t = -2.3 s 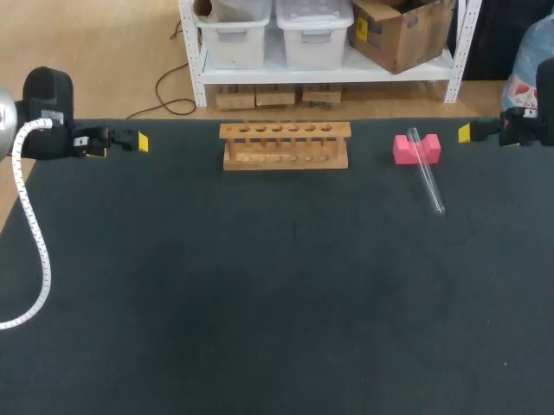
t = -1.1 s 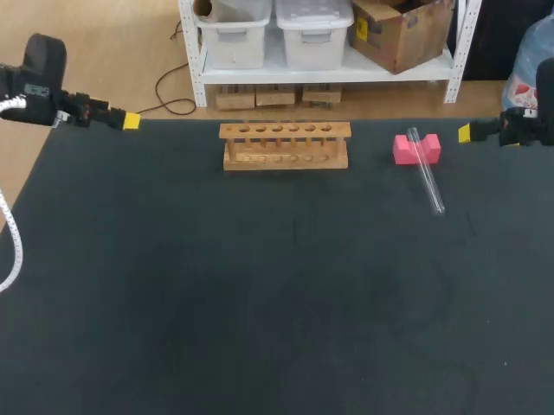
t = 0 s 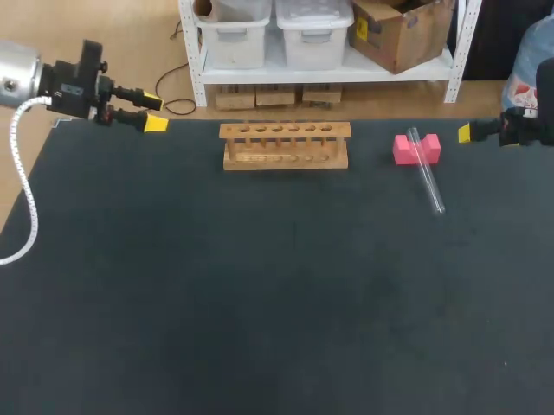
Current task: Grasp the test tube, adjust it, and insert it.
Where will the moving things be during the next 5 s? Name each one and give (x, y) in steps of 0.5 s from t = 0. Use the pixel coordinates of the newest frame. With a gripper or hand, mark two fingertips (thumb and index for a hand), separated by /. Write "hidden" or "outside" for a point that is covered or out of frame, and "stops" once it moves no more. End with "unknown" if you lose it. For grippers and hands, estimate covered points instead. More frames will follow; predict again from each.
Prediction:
robot's right gripper: (463, 138)/(501, 141) (463, 138)/(501, 141) (469, 132)/(509, 131) (446, 133)/(491, 128) (423, 144)/(469, 136) (411, 163)/(458, 154) (405, 171)/(451, 161) (404, 174)/(448, 166) (415, 175)/(440, 170) (415, 176)/(437, 172) (423, 175)/(435, 173)

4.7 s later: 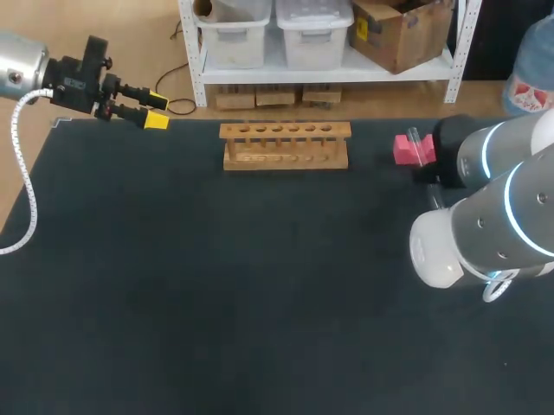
clear glass test tube: (426, 171) (430, 169) (427, 163) (407, 154) (367, 141) (328, 132) (312, 136) (311, 138) (309, 144) stops
robot's right gripper: (418, 176)/(436, 172) (424, 175)/(434, 173) (423, 168)/(433, 167) (403, 161)/(414, 160) (367, 148)/(378, 146) (323, 136)/(334, 135) (308, 148)/(319, 147) (307, 149)/(318, 148) (305, 152)/(315, 152) stops

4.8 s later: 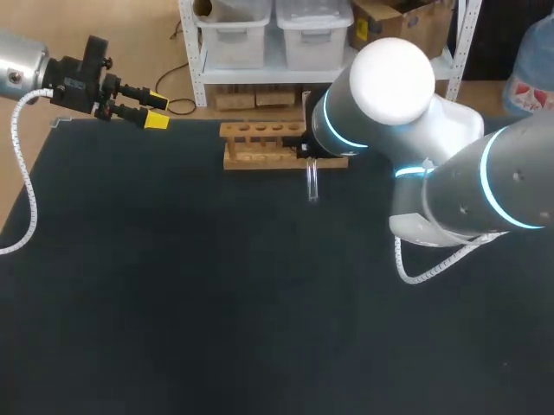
clear glass test tube: (310, 147) (308, 144) (313, 134) (317, 129) (320, 128) (323, 126) (322, 126) (321, 126) (321, 126) (319, 128) (315, 131)
human hand: outside outside (525, 31)/(534, 39) (481, 54)/(490, 64) (408, 92)/(416, 107) (335, 131)/(342, 149) (331, 118)/(332, 136) (342, 97)/(338, 114) outside outside outside
robot's right gripper: (306, 155)/(316, 155) (304, 153)/(314, 154) (306, 142)/(317, 143) (316, 134)/(327, 135) (316, 132)/(327, 133) (316, 132)/(327, 133) (316, 133)/(327, 133) (316, 132)/(327, 133) (316, 132)/(327, 133) (317, 133)/(328, 133) (315, 140)/(326, 141)

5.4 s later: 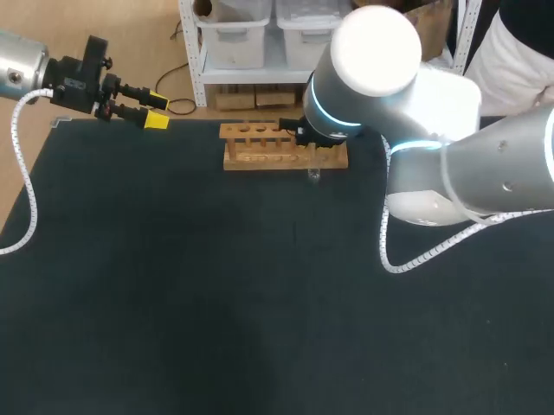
clear glass test tube: (311, 134) (310, 139) (310, 144) (305, 141) (311, 132) (322, 132) (325, 133) (325, 133) (325, 133) (325, 131) (324, 128)
human hand: outside outside outside outside outside outside outside outside outside (319, 146)/(326, 161) (361, 127)/(377, 131)
robot's right gripper: (307, 144)/(317, 145) (305, 147)/(315, 149) (303, 151)/(314, 153) (298, 148)/(308, 149) (305, 140)/(317, 141) (316, 138)/(328, 140) stops

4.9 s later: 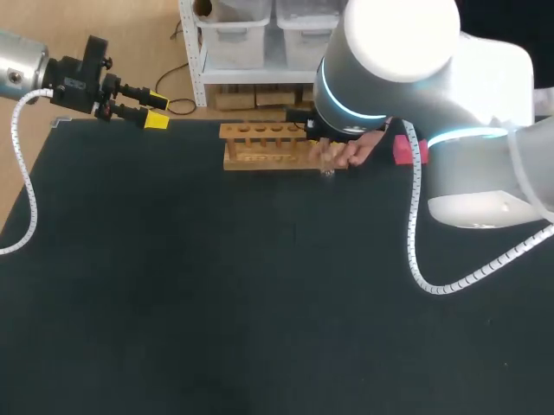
clear glass test tube: (324, 127) (324, 130) (322, 136) (315, 136) (312, 137) (308, 137) (308, 142) (310, 150) (308, 149) (309, 145) (320, 139)
human hand: (312, 156)/(326, 162) (511, 38)/(530, 37) outside outside outside outside outside outside outside outside outside
robot's right gripper: (319, 139)/(331, 140) (319, 139)/(331, 140) (318, 144)/(330, 145) (310, 147)/(321, 147) (305, 152)/(316, 152) (304, 147)/(315, 147) (305, 152)/(316, 153) (305, 159)/(315, 159) (304, 159)/(315, 159) (303, 153)/(314, 154) (316, 144)/(327, 144)

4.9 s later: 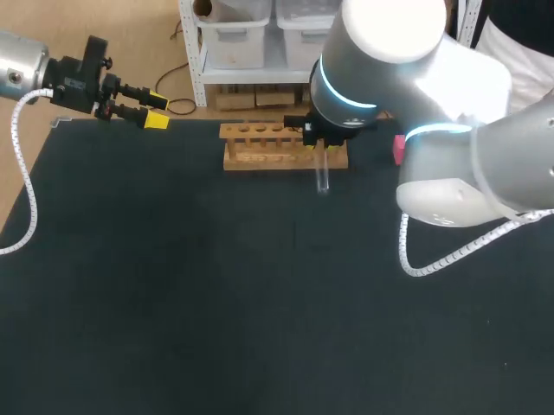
clear glass test tube: (319, 138) (324, 141) (322, 133) (320, 125) (318, 117) (324, 99) (325, 87) (321, 80) (318, 77) (318, 80) (318, 82)
robot's right gripper: (314, 145)/(326, 145) (319, 147)/(331, 147) (320, 146)/(332, 146) (316, 139)/(328, 139) (313, 129)/(325, 130) (319, 113)/(331, 115) (322, 97)/(334, 99) (320, 85)/(332, 86) (316, 78)/(327, 80) (311, 80)/(322, 82) (312, 81)/(323, 82)

